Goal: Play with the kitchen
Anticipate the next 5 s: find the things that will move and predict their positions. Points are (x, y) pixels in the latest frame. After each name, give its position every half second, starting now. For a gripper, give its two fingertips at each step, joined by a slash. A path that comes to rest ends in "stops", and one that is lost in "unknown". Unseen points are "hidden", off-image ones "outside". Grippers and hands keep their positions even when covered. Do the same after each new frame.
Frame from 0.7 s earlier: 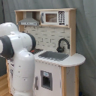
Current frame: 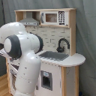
white robot gripper: (14, 62)/(17, 60) (17, 62)/(20, 59) (19, 62)/(23, 59) (22, 63)/(25, 60) (25, 65)/(29, 61) (27, 69)/(30, 65) (28, 71)/(31, 67) (29, 72)/(32, 68) (30, 73)/(33, 70) (30, 75)/(33, 72) (28, 78)/(32, 75)

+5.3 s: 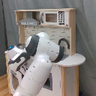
white oven door with window: (16, 82) (16, 82) (13, 83) (12, 84) (9, 84) (7, 84) (5, 84) (5, 83) (4, 83) (3, 82) (3, 81)
white robot gripper: (27, 79)/(30, 76) (25, 79)/(28, 77) (17, 80)/(20, 78) (13, 80)/(16, 78) (9, 81)/(12, 79) (5, 83)/(7, 81) (1, 84)/(3, 82) outside outside outside outside

